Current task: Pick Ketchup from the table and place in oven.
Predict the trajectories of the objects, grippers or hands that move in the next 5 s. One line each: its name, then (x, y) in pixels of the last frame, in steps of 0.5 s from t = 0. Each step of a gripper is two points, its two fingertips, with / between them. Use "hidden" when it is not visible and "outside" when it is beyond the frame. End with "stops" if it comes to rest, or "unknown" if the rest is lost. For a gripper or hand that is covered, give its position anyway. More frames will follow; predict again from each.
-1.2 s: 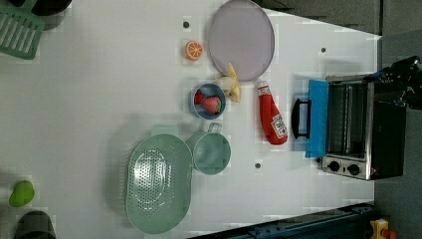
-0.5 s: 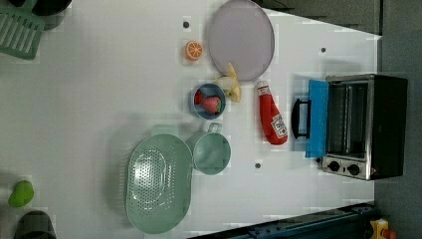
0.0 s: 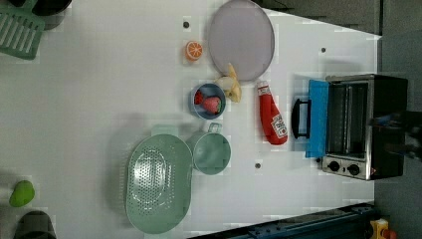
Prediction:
red ketchup bottle: (272, 116) (272, 116) (271, 116) (271, 116) (272, 108) (281, 104) (320, 104) (365, 97) (365, 100) (344, 110) (351, 114)
black robot gripper: (370, 122)/(385, 148) (315, 129)/(336, 136) (288, 132)/(309, 133) (264, 133)/(285, 133) (256, 131)/(272, 131) (265, 125)/(280, 126) (302, 126)/(317, 128) (343, 119)/(358, 124) (346, 117)/(359, 124) (332, 120)/(343, 127) (340, 120)/(351, 128)

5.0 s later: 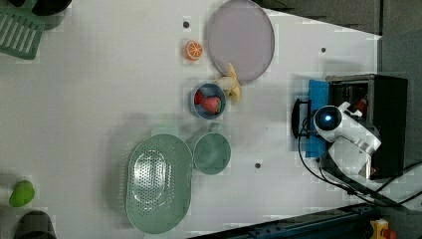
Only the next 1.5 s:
black robot gripper: (340, 120)/(351, 128) (337, 115)/(353, 129) (331, 110)/(348, 131) (322, 104)/(337, 136)

